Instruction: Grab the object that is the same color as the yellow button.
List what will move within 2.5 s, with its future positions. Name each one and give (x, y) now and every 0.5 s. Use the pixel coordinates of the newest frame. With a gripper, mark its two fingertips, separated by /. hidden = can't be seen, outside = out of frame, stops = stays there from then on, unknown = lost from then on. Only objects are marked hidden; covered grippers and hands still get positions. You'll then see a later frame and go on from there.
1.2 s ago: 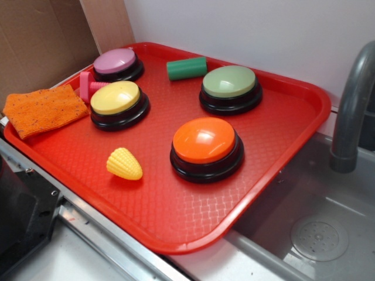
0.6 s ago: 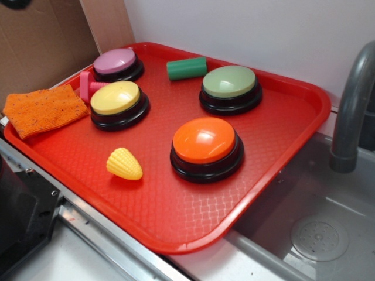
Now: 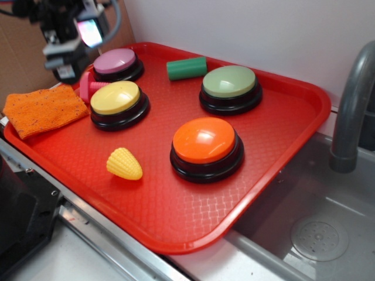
yellow toy corn: (124, 164) (124, 164) (124, 164) (132, 161) (145, 155) (149, 151)
robot's right gripper: (102, 47)/(89, 74) (143, 97)/(106, 121) (158, 139)/(117, 161) (158, 156)/(118, 178) (162, 161)/(132, 177) (159, 153)/(135, 169)

